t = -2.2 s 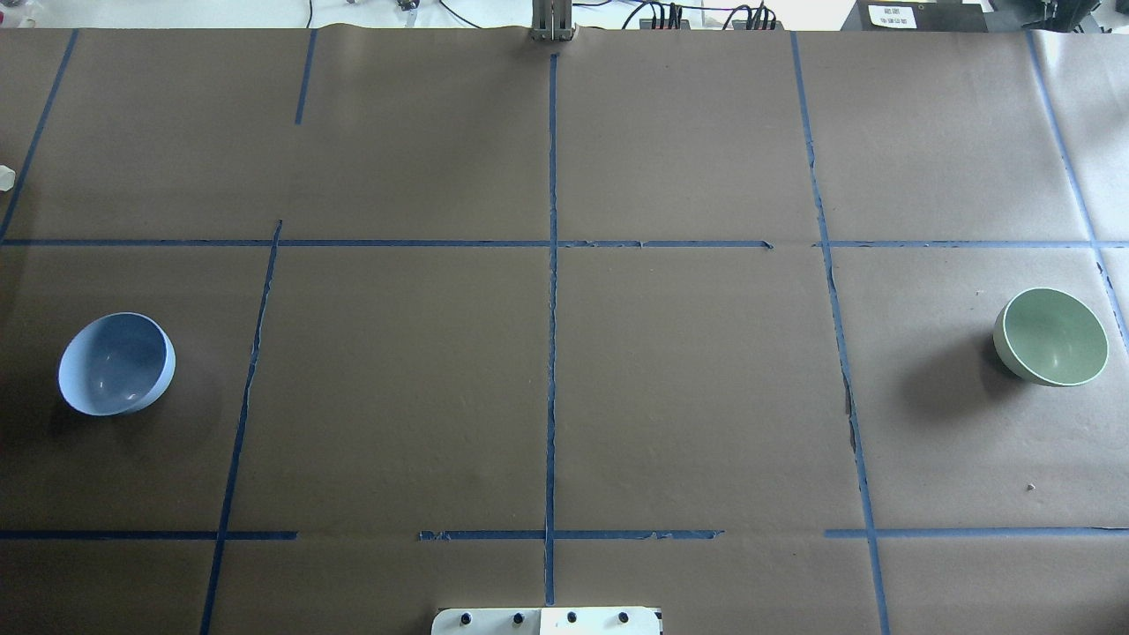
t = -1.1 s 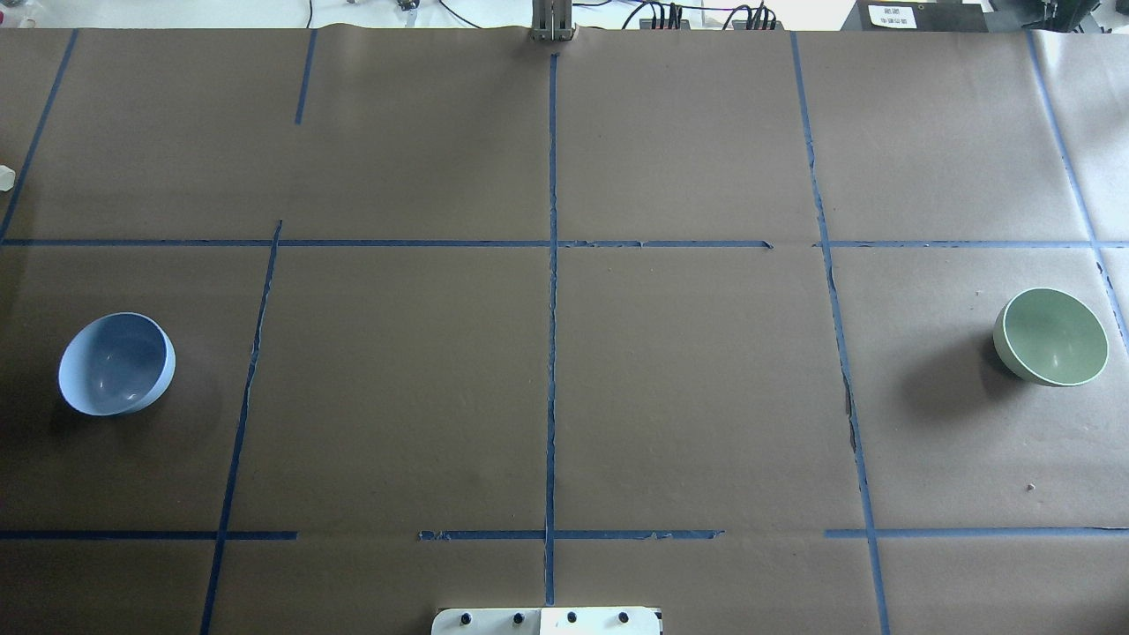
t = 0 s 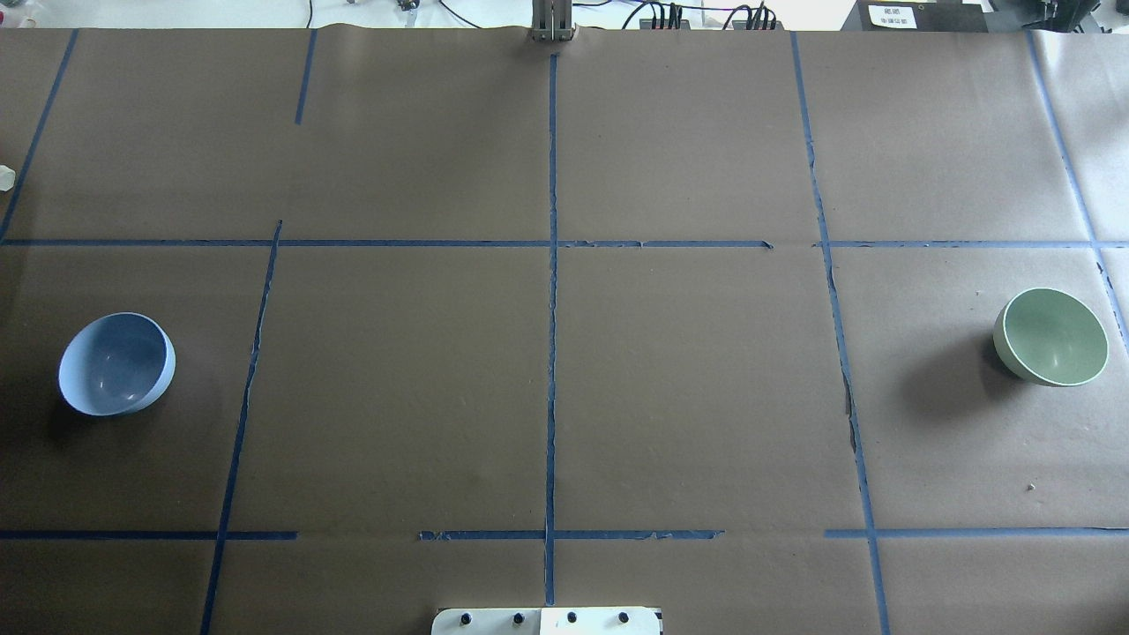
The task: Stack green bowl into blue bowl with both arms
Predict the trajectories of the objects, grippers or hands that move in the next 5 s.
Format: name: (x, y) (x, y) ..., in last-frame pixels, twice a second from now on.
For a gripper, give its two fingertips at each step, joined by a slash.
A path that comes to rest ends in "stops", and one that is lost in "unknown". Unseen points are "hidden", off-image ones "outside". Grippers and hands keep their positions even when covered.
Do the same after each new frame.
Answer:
blue bowl: (116, 363) (132, 363) (157, 360) (278, 327) (405, 312) (549, 371) stops
robot's left gripper: outside/(45, 306) (68, 359)/(125, 354) (111, 361)/(124, 360) (243, 309)/(245, 308) (462, 352)/(465, 351) (502, 383)/(505, 382) (498, 384)/(509, 383) (463, 332)/(522, 321) (455, 314)/(514, 301) (448, 310)/(507, 297) (445, 302)/(505, 288)
robot's right gripper: outside outside outside outside outside outside outside outside (1099, 326)/outside (1050, 339)/(1098, 336) (1049, 334)/(1053, 334)

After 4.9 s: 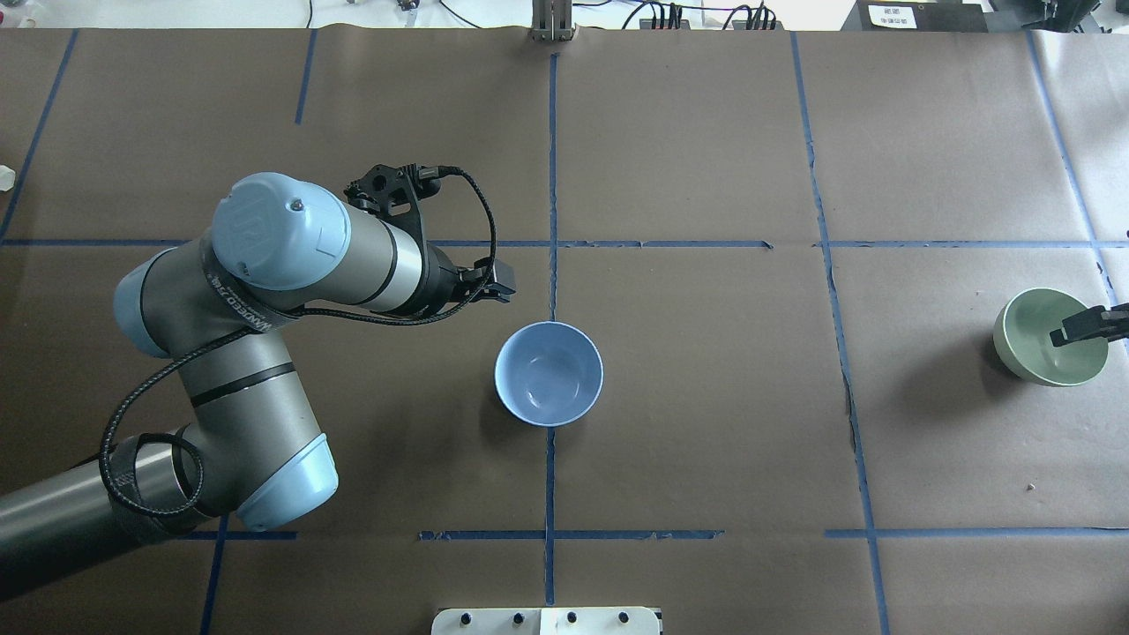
green bowl: (1050, 337) (959, 316) (825, 302) (667, 322) (558, 348) (542, 351) (549, 367) stops
robot's left gripper: (446, 305)/(505, 292) (438, 264)/(500, 245) (409, 223)/(471, 199) (401, 217)/(463, 192) (396, 221)/(458, 196) (396, 222)/(458, 197) (395, 225)/(457, 199) (334, 251)/(395, 237) (140, 242)/(201, 250) outside outside
robot's right gripper: (1048, 336)/(1062, 335) (997, 316)/(1000, 316) (791, 315)/(794, 315) (624, 353)/(627, 354) (586, 367)/(589, 368) (586, 363)/(591, 365) (591, 356)/(629, 367) (696, 312)/(755, 332) (982, 268)/(1043, 267) outside outside

